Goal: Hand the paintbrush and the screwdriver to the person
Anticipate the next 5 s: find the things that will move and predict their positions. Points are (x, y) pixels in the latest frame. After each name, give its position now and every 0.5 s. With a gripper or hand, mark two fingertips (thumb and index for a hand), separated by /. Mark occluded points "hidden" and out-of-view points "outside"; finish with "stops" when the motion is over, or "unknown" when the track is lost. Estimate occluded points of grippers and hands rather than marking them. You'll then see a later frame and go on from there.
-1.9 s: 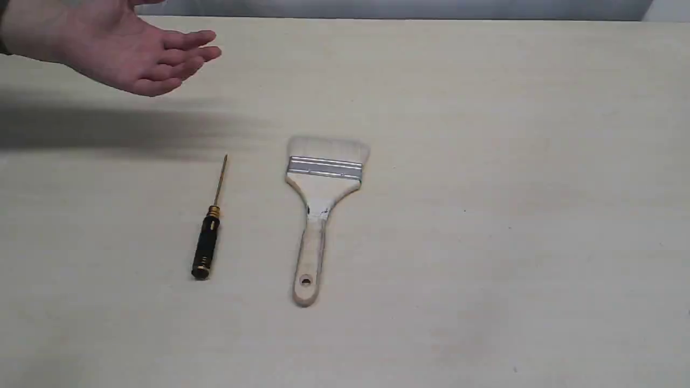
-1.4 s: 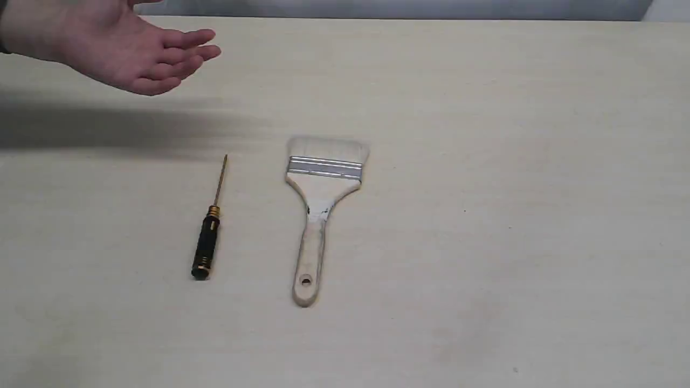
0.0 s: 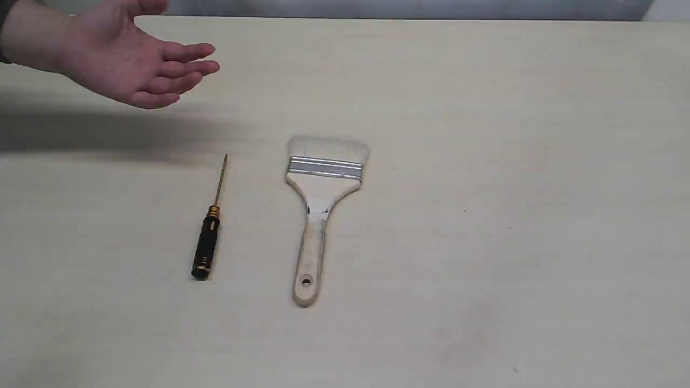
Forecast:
wide paintbrush with wooden handle: (320, 213) (320, 213) (320, 213) (320, 213) (320, 213) (320, 213) (320, 213) (320, 213) (319, 212) (314, 209) (292, 173)
person's hand: (166, 4)/(212, 48) (166, 1)/(215, 40) (165, 0)/(218, 35) (165, 0)/(218, 33) (168, 0)/(219, 34) (171, 2)/(218, 40) stops
robot's right gripper: outside outside (480, 52)/(517, 39) (346, 116)/(398, 88) (314, 161)/(366, 146) (287, 202)/(338, 190) (282, 218)/(332, 211) (296, 229)/(344, 223) (293, 222)/(335, 219) (300, 220)/(328, 218) (285, 207)/(313, 200)

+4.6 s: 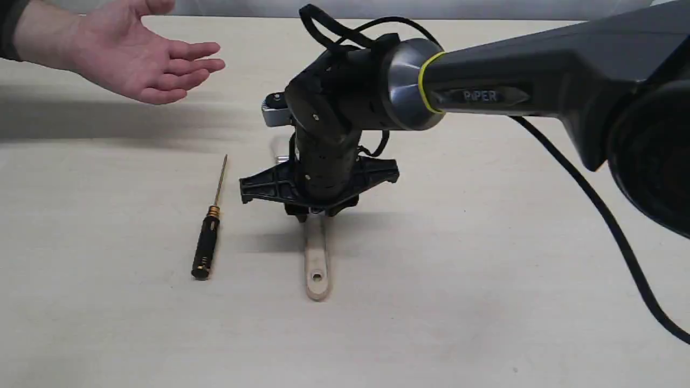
wide paintbrush with wooden handle: (313, 209) (287, 164) (228, 73) (197, 55) (133, 73) hidden hidden hidden hidden hidden hidden
person's hand: (174, 4)/(219, 47) (174, 2)/(220, 43) (177, 12)/(229, 54) (175, 28)/(235, 76) (153, 21)/(151, 65) outside outside outside (194, 0)/(243, 18) (185, 0)/(239, 29) (181, 0)/(238, 30)
robot's right gripper: (300, 221)/(328, 217) (274, 184)/(302, 177) (214, 69)/(248, 65) (177, 83)/(207, 75) (169, 79)/(209, 68) (184, 75)/(230, 64) (211, 142)/(254, 131) (197, 185)/(238, 172) (194, 206)/(233, 191) (194, 230)/(232, 216) (185, 230)/(224, 217)

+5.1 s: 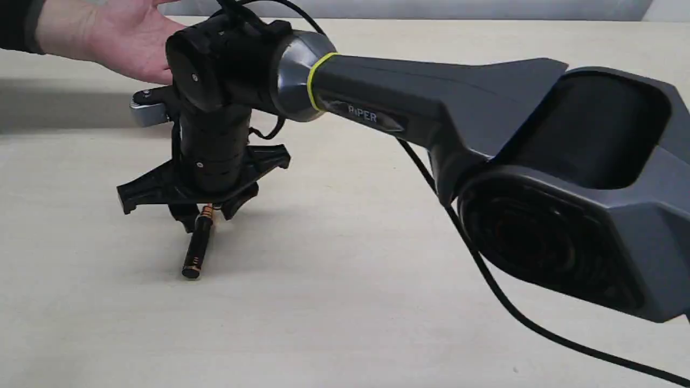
black and gold screwdriver: (204, 223) (197, 224) (205, 225) (149, 124) (132, 64) (151, 53) hidden hidden hidden hidden hidden
person's hand: (180, 0)/(237, 30) (181, 0)/(236, 34) (181, 0)/(237, 36) (179, 12)/(237, 53) (174, 32)/(235, 82) (176, 32)/(235, 85) outside outside outside outside outside
robot's right gripper: (183, 230)/(223, 217) (180, 241)/(219, 227) (204, 240)/(220, 232) (102, 100)/(124, 92) (122, 80)/(141, 71) (131, 79)/(164, 64) outside outside outside (505, 35)/(511, 31) (591, 14)/(597, 10)

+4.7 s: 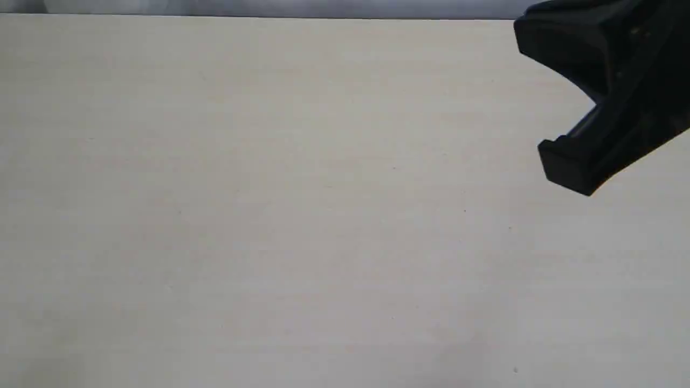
robot's right gripper: (520, 28)/(526, 23) (682, 35)/(689, 33) outside outside outside outside outside outside outside outside outside

